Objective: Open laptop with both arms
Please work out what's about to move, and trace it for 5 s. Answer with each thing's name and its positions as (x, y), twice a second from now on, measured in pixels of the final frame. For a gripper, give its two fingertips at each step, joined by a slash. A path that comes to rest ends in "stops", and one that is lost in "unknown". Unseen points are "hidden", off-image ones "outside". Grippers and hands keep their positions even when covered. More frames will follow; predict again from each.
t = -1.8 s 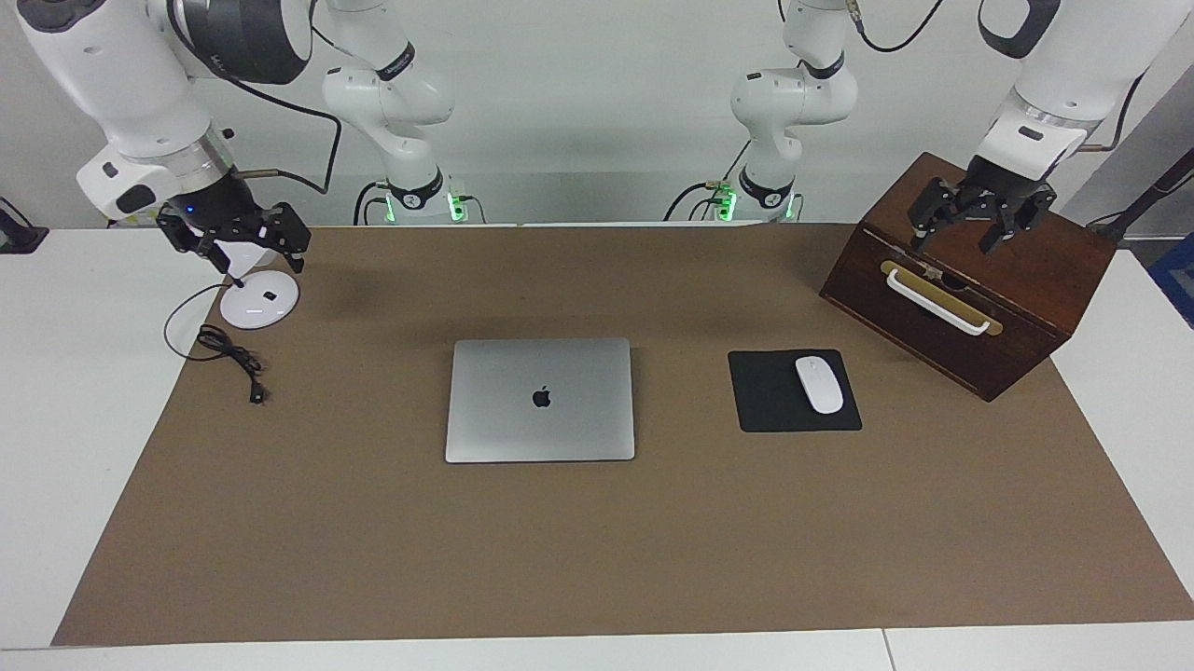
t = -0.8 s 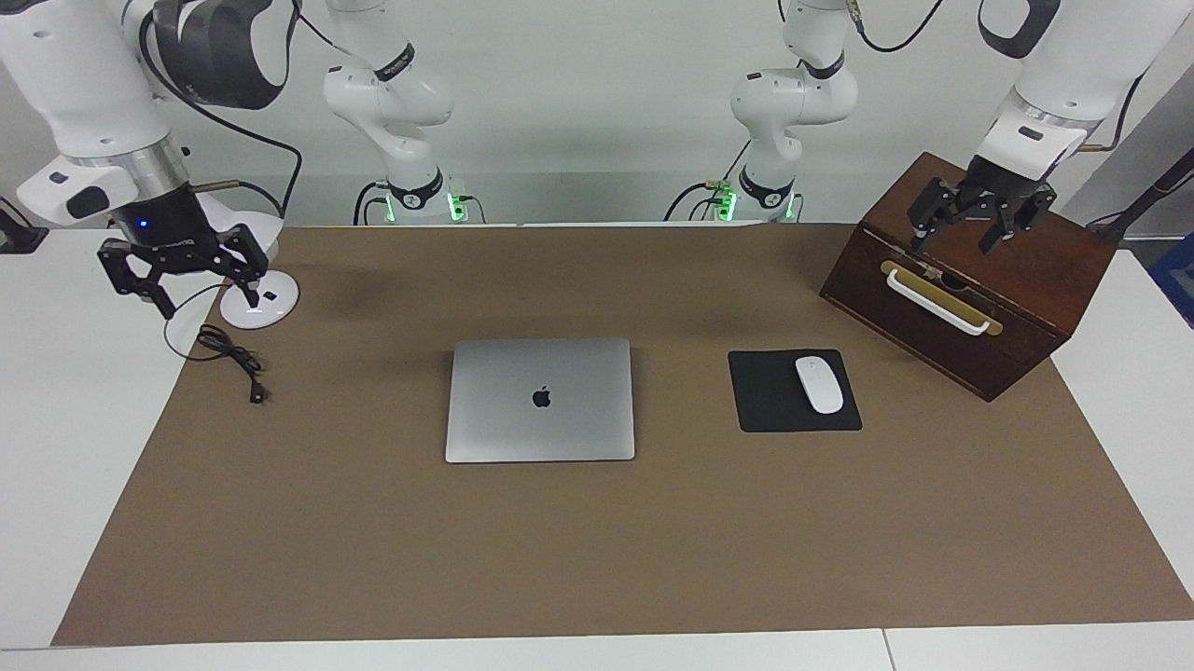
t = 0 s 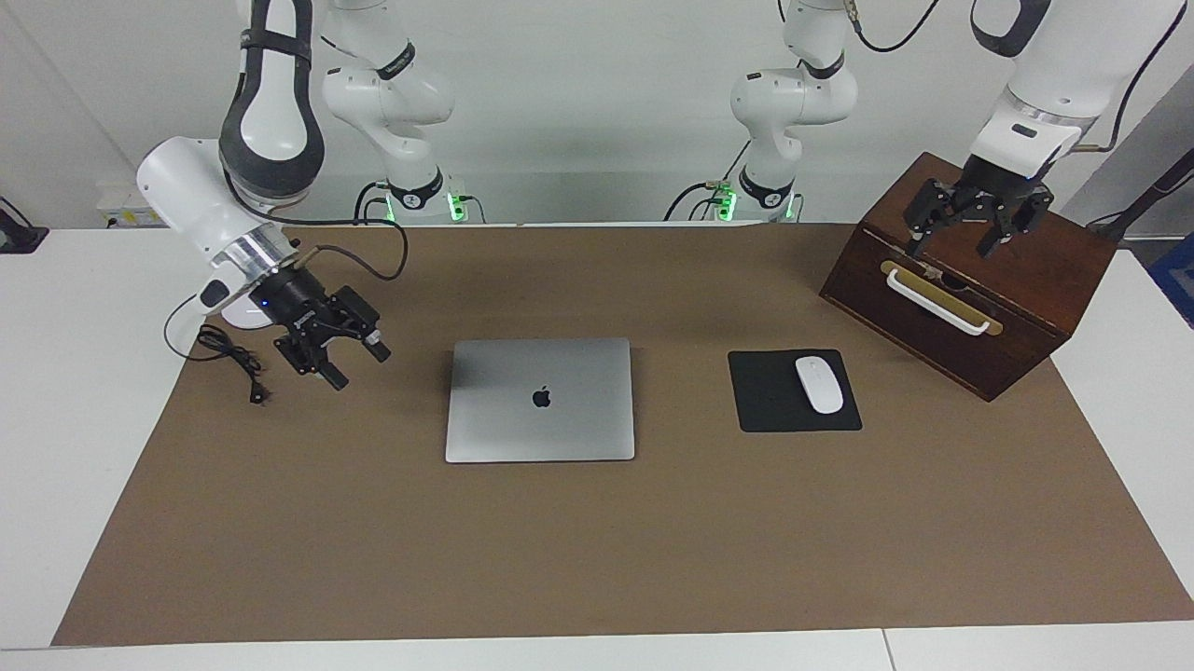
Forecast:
robot's left gripper: (917, 250)/(981, 252) (930, 259)/(973, 260) (947, 272)/(947, 272) (896, 306)/(896, 306) (853, 321)/(854, 321) (809, 336)/(809, 336) (735, 343)/(735, 343) (682, 339)/(682, 339) (662, 342)/(662, 342) (642, 348)/(642, 349) (633, 356)/(633, 356)
robot's right gripper: (346, 386)/(386, 360) (413, 361)/(439, 342) (466, 344)/(493, 333) (449, 346)/(473, 342) (425, 356)/(451, 354) (430, 368)/(457, 368) (441, 376)/(470, 376) (455, 361)/(480, 362) stops

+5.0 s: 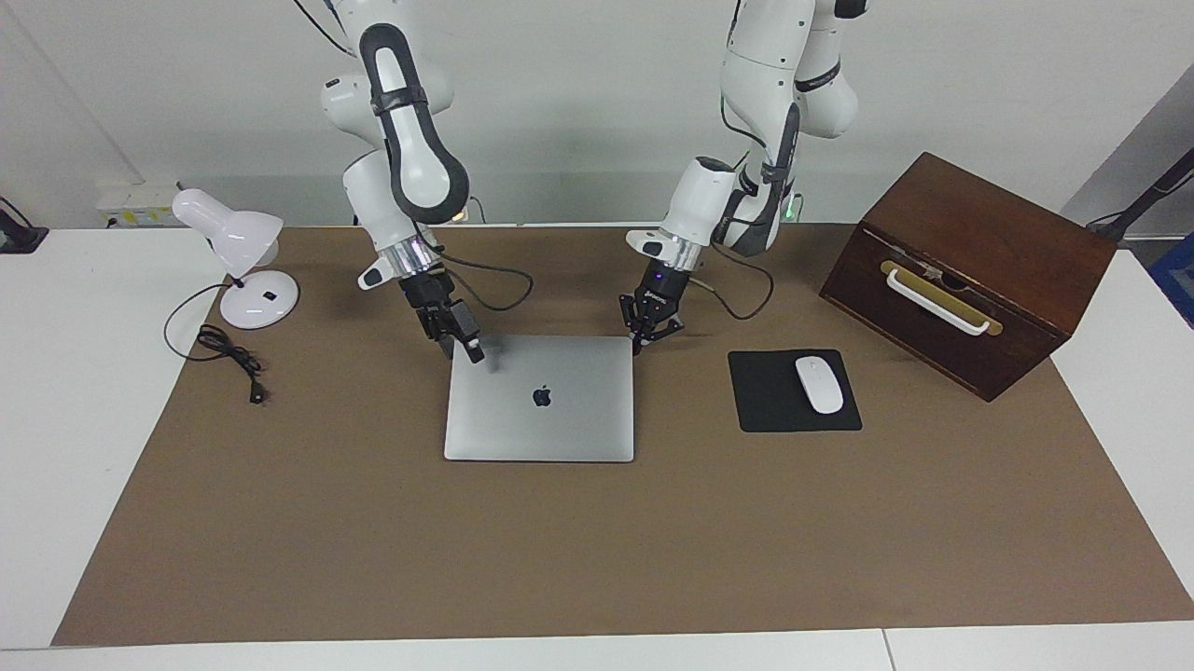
robot's right gripper: (457, 360)/(479, 361) (463, 362)/(486, 363) (466, 365)/(488, 366) (470, 367)/(491, 367) (467, 375)/(487, 372) (500, 390)/(524, 384) (503, 418)/(527, 414) (512, 426)/(537, 418) (506, 439)/(531, 430) (516, 450)/(527, 452) (522, 461)/(528, 468)

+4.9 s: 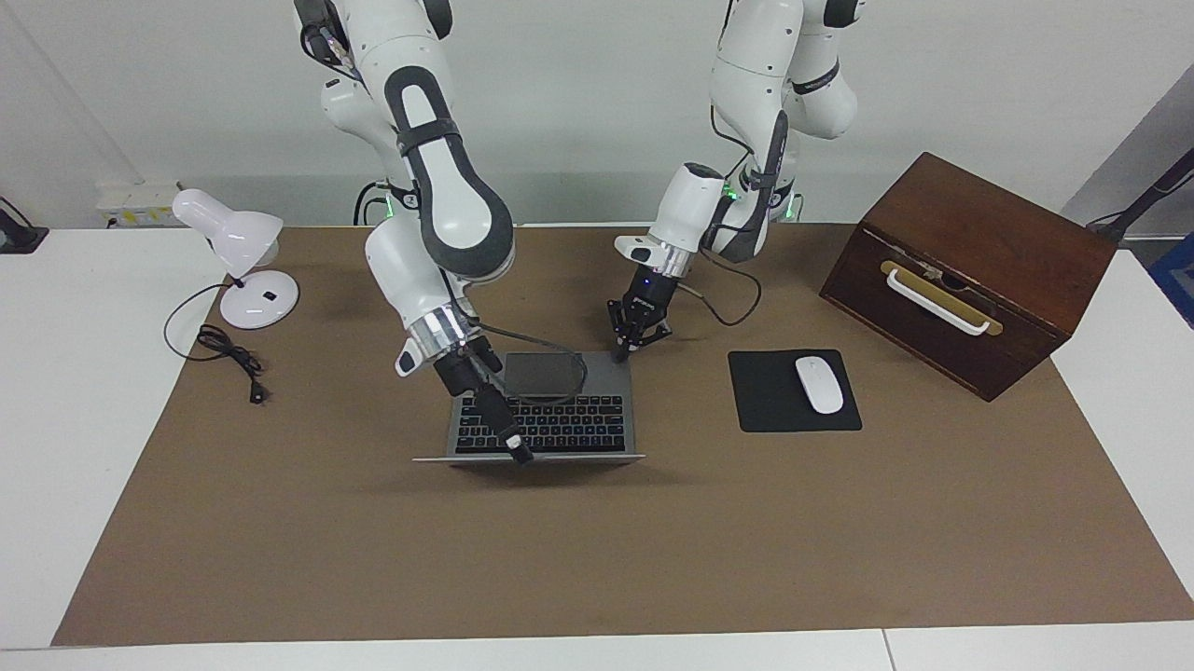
robot's left gripper: (621, 361)/(621, 361) (621, 364)/(622, 364) (621, 364)/(622, 364) (620, 363)/(621, 363) (636, 352)/(636, 352) (664, 336)/(665, 336) (713, 306)/(724, 310) (756, 289)/(780, 296) (809, 275)/(867, 284) (888, 275)/(944, 276) (935, 254)/(995, 251)
robot's right gripper: (521, 455)/(526, 462) (528, 470)/(535, 478) (584, 430)/(600, 427) (565, 443)/(603, 422) (450, 478)/(505, 455) (338, 414)/(409, 391) (318, 312)/(388, 300) (291, 300)/(361, 296) (242, 256)/(318, 259) (225, 255)/(300, 260) (225, 246)/(297, 250)

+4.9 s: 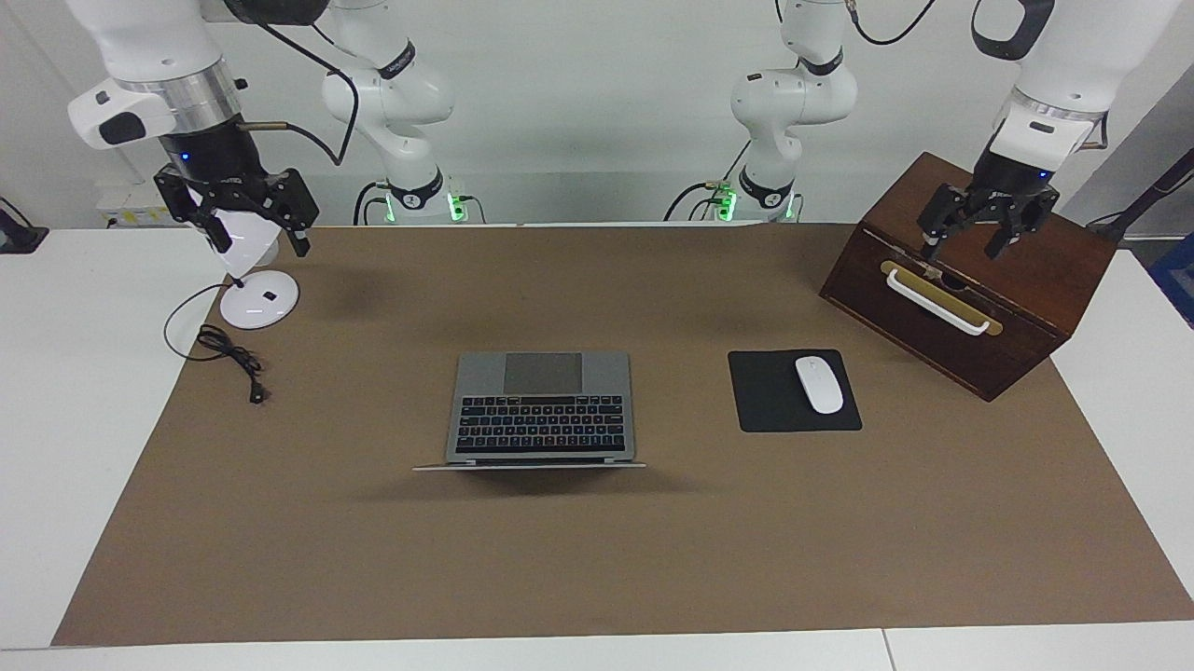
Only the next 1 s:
robot's right gripper: (228, 249)/(301, 253) (221, 239)/(293, 244) (232, 224)/(302, 229)

